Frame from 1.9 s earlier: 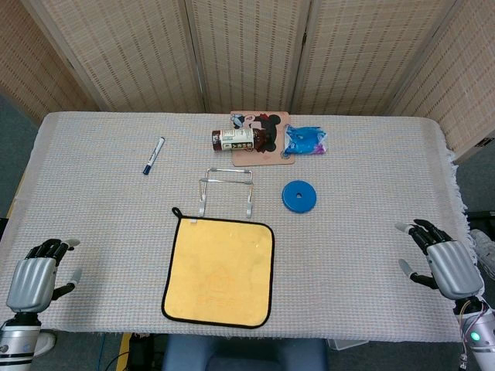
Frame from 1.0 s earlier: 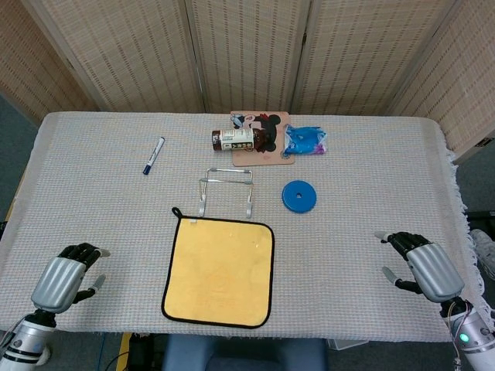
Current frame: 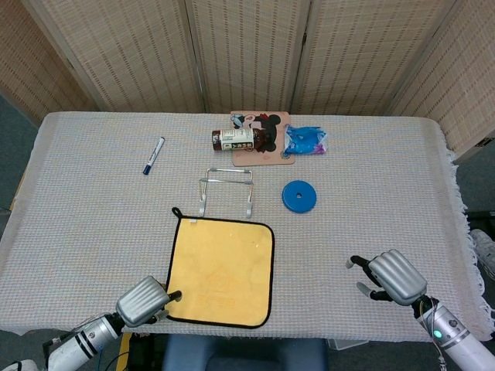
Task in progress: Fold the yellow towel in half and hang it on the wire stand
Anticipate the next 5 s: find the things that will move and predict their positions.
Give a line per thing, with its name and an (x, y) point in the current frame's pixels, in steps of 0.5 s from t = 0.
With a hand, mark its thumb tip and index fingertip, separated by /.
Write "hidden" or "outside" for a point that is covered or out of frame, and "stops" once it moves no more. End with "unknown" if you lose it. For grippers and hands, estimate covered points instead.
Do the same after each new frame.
right hand: (358, 284)/(348, 266) (357, 285)/(347, 266) (357, 285)/(346, 267) (359, 284)/(349, 265) (359, 283)/(349, 264) (353, 285)/(344, 267) (323, 313)/(306, 292) (287, 328)/(267, 311) (272, 323)/(255, 312) (264, 320)/(252, 312) (262, 312)/(254, 306)

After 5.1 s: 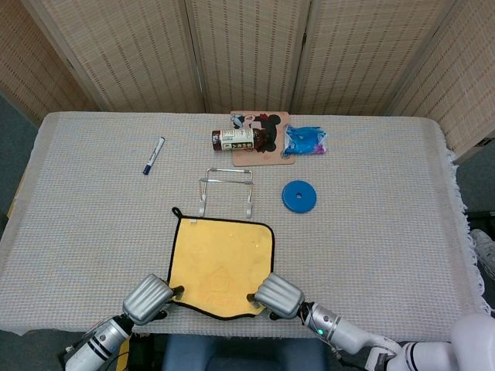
yellow towel with dark backing: (220, 266) (223, 254) (223, 250) (223, 246) (223, 244) (223, 243) stops
left hand: (173, 305)/(179, 297) (181, 281)/(185, 271) (182, 261)/(185, 252) (184, 248)/(188, 238) (185, 237)/(189, 227) (184, 230)/(192, 214) (178, 228)/(189, 201) (167, 227)/(178, 198) (156, 228)/(165, 197) (147, 230)/(155, 198) (142, 230)/(150, 199)
right hand: (261, 311)/(254, 305) (266, 285)/(261, 277) (265, 269)/(262, 259) (265, 258)/(262, 248) (265, 249)/(261, 239) (264, 242)/(261, 232) (264, 238)/(258, 223) (264, 233)/(250, 208) (273, 243)/(257, 219) (281, 249)/(265, 232) (277, 246)/(260, 234)

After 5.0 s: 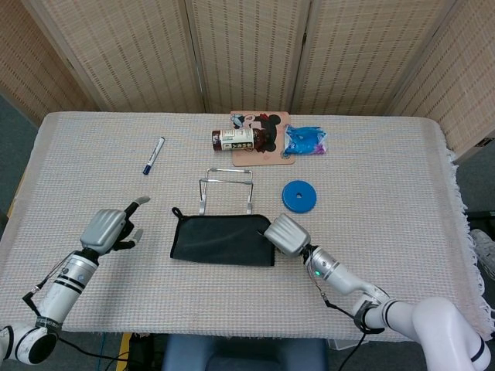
yellow towel with dark backing: (223, 240) (223, 240) (221, 239) (216, 232) (225, 218) (233, 204) (224, 185) (226, 182) (225, 179) (224, 185) (222, 192)
left hand: (142, 230)/(149, 199) (139, 230)/(146, 198) (134, 226)/(140, 194) (121, 223)/(127, 190) (120, 230)/(126, 197) (116, 233)/(123, 200) (110, 236)/(117, 203) (107, 238)/(113, 206) (107, 237)/(111, 205) (106, 236)/(109, 204) (104, 233)/(107, 201)
right hand: (276, 246)/(259, 234) (272, 244)/(257, 234) (267, 241)/(254, 233) (256, 230)/(240, 217) (245, 210)/(230, 195) (243, 195)/(227, 179) (234, 163)/(218, 148) (233, 152)/(220, 139) (231, 145)/(220, 130) (231, 146)/(218, 119) (237, 146)/(223, 107)

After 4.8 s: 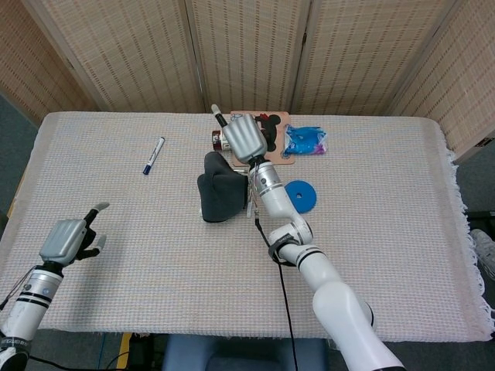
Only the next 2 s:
left hand: (105, 236)/(108, 204) (102, 230)/(105, 198) (94, 228)/(95, 196) (82, 238)/(80, 205) (80, 249)/(76, 215)
right hand: (229, 146)/(214, 106) (246, 146)/(232, 109) (296, 162)/(284, 127) (374, 205)/(367, 169) (402, 233)/(398, 197)

